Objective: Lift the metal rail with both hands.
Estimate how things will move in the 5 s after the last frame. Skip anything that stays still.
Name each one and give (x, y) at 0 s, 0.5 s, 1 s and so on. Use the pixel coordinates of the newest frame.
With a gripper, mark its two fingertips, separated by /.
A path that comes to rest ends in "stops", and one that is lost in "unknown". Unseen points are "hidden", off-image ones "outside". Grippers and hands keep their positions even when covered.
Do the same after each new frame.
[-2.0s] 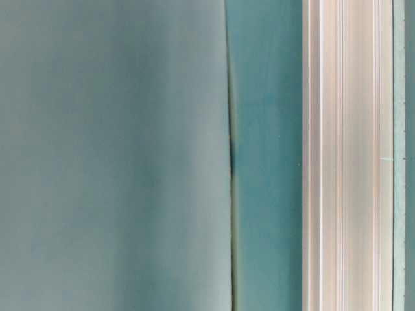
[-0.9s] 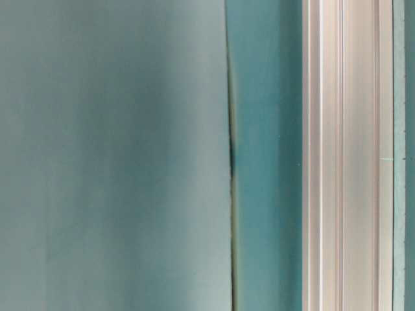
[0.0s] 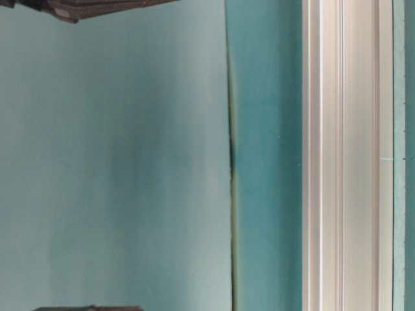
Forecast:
silver metal rail: (348, 157) (348, 157) (348, 157) (348, 157) (348, 157) (348, 157) (348, 157) (347, 157) (345, 157) (291, 156) (197, 153)
left gripper: (141, 310)/(146, 310) (183, 310)/(193, 310) (265, 306)/(285, 310) (291, 308)/(314, 310) (334, 305)/(359, 310) (347, 303)/(373, 310) (357, 306)/(383, 310) (362, 309)/(383, 310) (362, 310)/(380, 310) (307, 310)/(323, 310) (213, 310)/(228, 310)
right gripper: (180, 0)/(188, 0) (196, 9)/(207, 0) (246, 11)/(262, 0) (294, 6)/(316, 0) (330, 3)/(356, 0) (345, 14)/(374, 0) (354, 21)/(383, 0) (360, 14)/(382, 0) (362, 11)/(381, 0) (308, 7)/(325, 0) (213, 0)/(228, 0)

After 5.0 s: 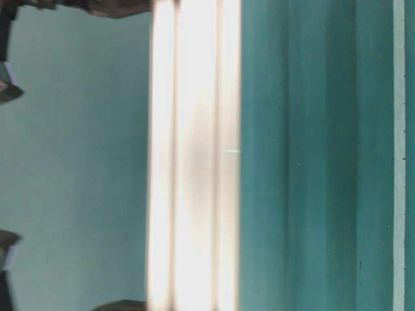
silver metal rail: (195, 153) (116, 152) (49, 150) hidden hidden hidden hidden (95, 154) (197, 155) (260, 161) (306, 160)
left gripper: (211, 310)/(226, 310) (150, 310)/(163, 310) outside outside outside outside outside (124, 310)/(137, 310) (219, 310)/(232, 310) (279, 310)/(294, 310) (320, 310)/(336, 310)
right gripper: (211, 0)/(226, 0) (156, 0)/(170, 0) outside outside outside outside outside (112, 0)/(125, 0) (212, 1)/(226, 0) (270, 13)/(285, 1) (317, 12)/(334, 0)

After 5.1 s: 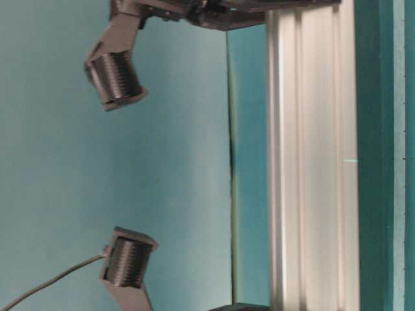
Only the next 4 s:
silver metal rail: (313, 159) (332, 161) (344, 161) (346, 157) stops
left gripper: (326, 310)/(342, 310) (344, 310)/(361, 310) (356, 310)/(373, 310) (359, 310)/(376, 310) (359, 310)/(378, 310) (356, 308)/(379, 310) (353, 307)/(379, 310) (214, 306)/(227, 310) (127, 305)/(133, 310)
right gripper: (324, 12)/(341, 0) (345, 15)/(363, 2) (359, 15)/(377, 2) (360, 10)/(379, 0) (360, 7)/(380, 0) (358, 4)/(380, 0) (355, 1)/(381, 0) (229, 4)/(244, 0) (150, 5)/(159, 0)

